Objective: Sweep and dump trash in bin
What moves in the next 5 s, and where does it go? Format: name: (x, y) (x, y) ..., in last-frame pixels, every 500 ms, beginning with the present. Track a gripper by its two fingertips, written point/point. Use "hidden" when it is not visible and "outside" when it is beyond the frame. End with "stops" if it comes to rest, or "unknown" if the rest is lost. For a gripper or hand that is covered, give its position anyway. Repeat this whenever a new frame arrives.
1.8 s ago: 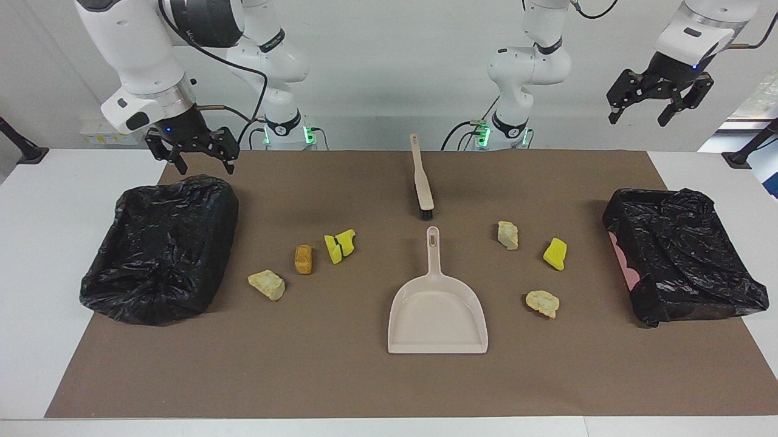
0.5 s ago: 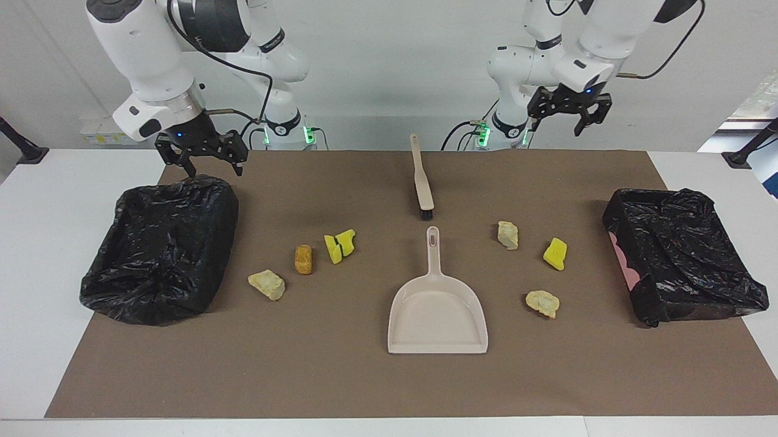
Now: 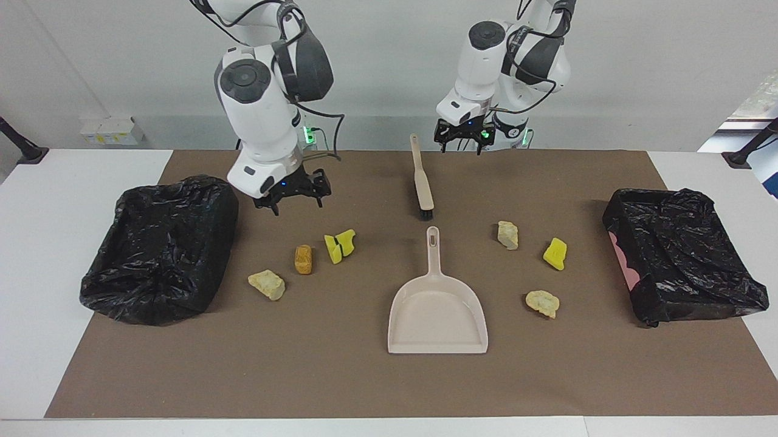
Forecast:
beige dustpan: (436, 307) (436, 307) (436, 307) (436, 307) (436, 307) (438, 307) (435, 311) (420, 292) (407, 268) (401, 247) (403, 246)
beige hand brush: (422, 181) (422, 181) (422, 181) (422, 181) (439, 184) (498, 198) (547, 206) (542, 220) stops
yellow sponge piece: (556, 254) (556, 254) (556, 254) (556, 254) (556, 254) (556, 254) (556, 254) (543, 257) (533, 259) stops
robot's left gripper: (433, 151)/(464, 153) (410, 157)/(435, 158) (407, 154)/(427, 154) (412, 153)/(420, 153) (434, 156)/(442, 155) (490, 171)/(497, 168) (540, 184)/(547, 180) (531, 197)/(539, 194) (515, 194)/(523, 193) (518, 185)/(525, 183) (517, 196)/(524, 193)
robot's right gripper: (304, 220)/(343, 213) (369, 235)/(406, 229) (409, 253)/(444, 250) (420, 256)/(444, 255) (422, 259)/(440, 257) (425, 259)/(436, 258) (418, 251)/(430, 250) (378, 242)/(389, 237) (357, 244)/(362, 234) (352, 240)/(352, 229) (361, 244)/(361, 234)

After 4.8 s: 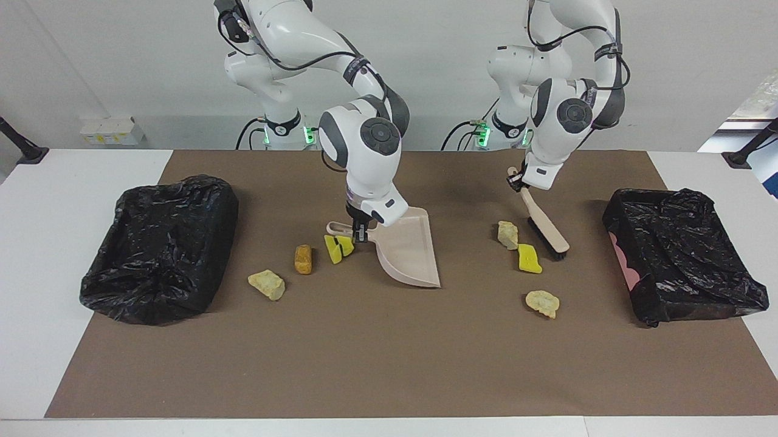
beige dustpan: (402, 245) (405, 247) (416, 248) (421, 249) (422, 249) (423, 250) (419, 252) (416, 250) (421, 250) (427, 252) (432, 255)
beige hand brush: (542, 220) (543, 224) (531, 227) (477, 221) (472, 227) (476, 236) (528, 252) (578, 272) (544, 270) (509, 257) (474, 244)
small pale bread chunk: (507, 234) (507, 234) (507, 234) (458, 229) (441, 231) (429, 234) (426, 237) (425, 236) (430, 235) (435, 236) (440, 237)
yellow sponge piece: (529, 259) (529, 259) (527, 259) (469, 254) (441, 255) (418, 256) (415, 258) (411, 256) (416, 255) stops
oval pale bread piece: (542, 303) (542, 303) (542, 303) (542, 303) (542, 303) (542, 303) (542, 303) (542, 303) (517, 297) (483, 278) (448, 258)
robot's left gripper: (517, 193)/(525, 190) (516, 196)/(524, 194) (499, 195)/(507, 193) (463, 189)/(471, 189) (429, 182)/(437, 183) (462, 200)/(471, 200) (540, 224)/(549, 224) (577, 238)/(587, 239) (543, 233)/(553, 236) (497, 217)/(506, 220) (477, 208)/(486, 211)
robot's right gripper: (358, 243)/(357, 233) (371, 241)/(372, 231) (373, 242)/(374, 232) (376, 244)/(376, 234) (376, 243)/(377, 234) (377, 243)/(377, 234) (372, 242)/(373, 233) (370, 240)/(372, 230) (377, 238)/(378, 229) (384, 242)/(386, 233) (386, 245)/(388, 236)

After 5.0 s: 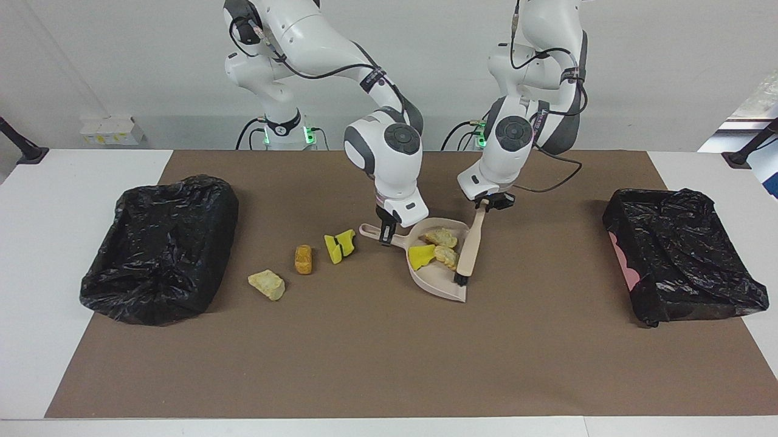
beige dustpan: (433, 255) (427, 259) (398, 265) (329, 257) (274, 251) (217, 240) (133, 218) (113, 210) (94, 197) (115, 197) (173, 211)
beige hand brush: (470, 243) (478, 240) (474, 225) (444, 194) (439, 182) stops
small pale bread chunk: (440, 237) (435, 240) (406, 244) (338, 234) (284, 228) (230, 217) (157, 199) (168, 215) (185, 226) (185, 226) hidden
yellow sponge piece: (421, 256) (414, 260) (383, 265) (313, 258) (257, 253) (200, 242) (119, 221) (128, 228) (125, 224) (121, 242) (123, 241)
oval pale bread piece: (445, 256) (441, 261) (412, 266) (345, 258) (291, 252) (234, 241) (154, 224) (157, 240) (146, 238) stops
robot's left gripper: (478, 208)/(487, 210) (484, 205)/(493, 206) (455, 184)/(464, 184) (433, 164)/(441, 163) (426, 152)/(434, 151) (424, 155)/(433, 154) (418, 171)/(446, 170) (465, 205)/(500, 203) (554, 183)/(598, 185) (607, 144)/(655, 148) (610, 139)/(657, 145)
robot's right gripper: (386, 245)/(388, 236) (371, 251)/(374, 241) (329, 252)/(333, 242) (267, 249)/(271, 238) (179, 243)/(184, 231) (84, 218)/(90, 206) (35, 192)/(42, 180) (43, 181)/(51, 170) (13, 149)/(22, 139) (38, 160)/(47, 149) (106, 186)/(114, 175)

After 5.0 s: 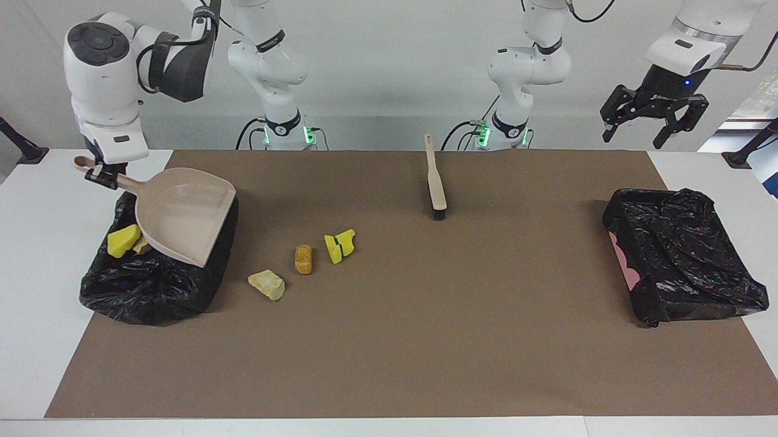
beige dustpan: (179, 212) (258, 236) (321, 262) (368, 278) (409, 286) (439, 289) stops
robot's left gripper: (610, 140)/(656, 145) (611, 141)/(659, 145) (611, 139)/(658, 143) (611, 138)/(658, 142) (611, 136)/(658, 141) (608, 131)/(654, 135) (608, 133)/(654, 137) (577, 173)/(624, 180) (512, 222)/(554, 229) (461, 233)/(498, 240) (432, 236)/(466, 242)
robot's right gripper: (113, 188)/(120, 177) (199, 209)/(206, 199) (274, 226)/(283, 218) (334, 231)/(344, 226) (394, 236)/(405, 234) (429, 241)/(441, 241) (417, 231)/(451, 230) (424, 198)/(456, 196) (425, 171)/(454, 168) (417, 154)/(441, 153) (421, 155)/(439, 155)

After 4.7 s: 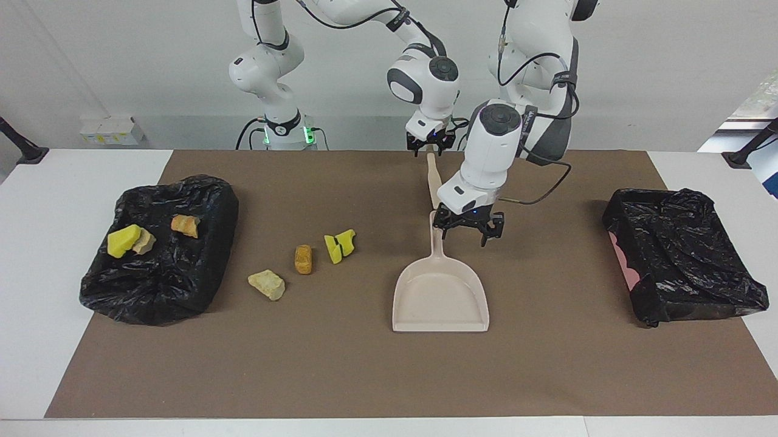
beige dustpan: (439, 289) (439, 289) (439, 289) (439, 289) (438, 292) (448, 286) (443, 267) (429, 251) (417, 232) stops
beige hand brush: (435, 181) (434, 181) (433, 181) (402, 190) (350, 212) (286, 240) (249, 257) (266, 261) (306, 255) (357, 239) (389, 228)
pale bread wedge: (266, 284) (266, 284) (266, 284) (266, 284) (266, 284) (266, 284) (267, 284) (274, 288) (316, 282) (372, 264) (412, 256)
orange-brown nugget: (304, 259) (304, 259) (304, 259) (304, 259) (304, 259) (304, 259) (304, 259) (304, 259) (321, 255) (372, 241) (405, 232)
yellow and green sponge scrap: (339, 245) (339, 245) (339, 245) (339, 245) (339, 245) (339, 245) (339, 245) (339, 245) (339, 245) (394, 223) (416, 218)
robot's left gripper: (446, 238)/(482, 244) (427, 235)/(461, 240) (423, 235)/(454, 240) (427, 237)/(451, 240) (438, 241)/(449, 243) (464, 237)/(475, 241) (474, 220)/(483, 226) (465, 210)/(473, 218) (455, 198)/(461, 206) stops
robot's right gripper: (417, 155)/(438, 154) (427, 158)/(438, 157) (427, 162)/(434, 162) (404, 161)/(412, 162) (351, 179)/(360, 180) (289, 204)/(298, 205) (244, 220)/(254, 220) (258, 227)/(268, 227) (298, 225)/(307, 223) (343, 217)/(351, 215) (383, 199)/(391, 196)

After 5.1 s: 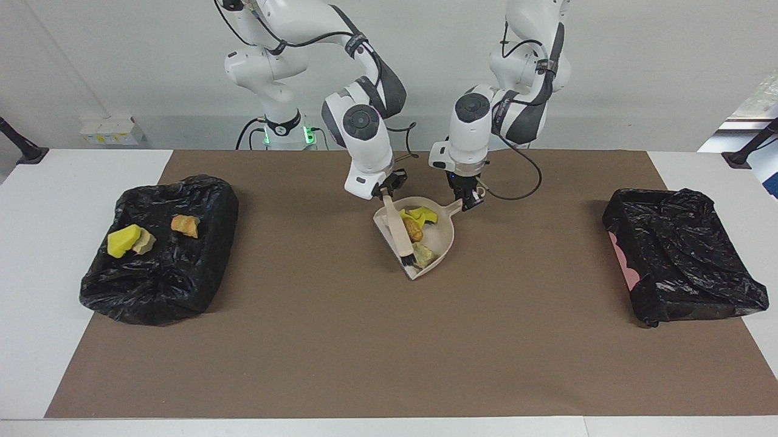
beige dustpan: (419, 233) (437, 242) (516, 237) (606, 230) (703, 221) (725, 211) (737, 203) (734, 199) (702, 216) (633, 252) (575, 274)
beige hand brush: (396, 226) (375, 227) (398, 215) (418, 204) (422, 196) stops
pale bread wedge: (421, 255) (436, 261) (517, 256) (614, 248) (717, 237) (728, 230) (698, 257) (697, 259) hidden hidden (697, 259)
orange-brown nugget: (412, 229) (422, 240) (499, 234) (589, 229) (684, 222) (697, 216) (667, 233) (665, 235) hidden hidden (665, 235)
yellow and green sponge scrap: (419, 217) (426, 224) (500, 219) (583, 213) (671, 205) (690, 197) (700, 194) (682, 211) hidden hidden (669, 222)
robot's left gripper: (459, 203)/(465, 210) (476, 215)/(481, 223) (545, 216)/(552, 224) (654, 194)/(666, 201) (740, 174)/(755, 179) outside outside outside (748, 157)/(763, 164) (652, 196)/(667, 201) (563, 216)/(577, 219)
robot's right gripper: (381, 198)/(389, 195) (359, 198)/(368, 196) (373, 186)/(381, 184) (411, 175)/(419, 175) (411, 173)/(427, 172) (398, 174)/(429, 174) (345, 185)/(380, 182) (272, 196)/(313, 190) (219, 195)/(262, 192) (196, 191)/(240, 191) (174, 176)/(218, 177)

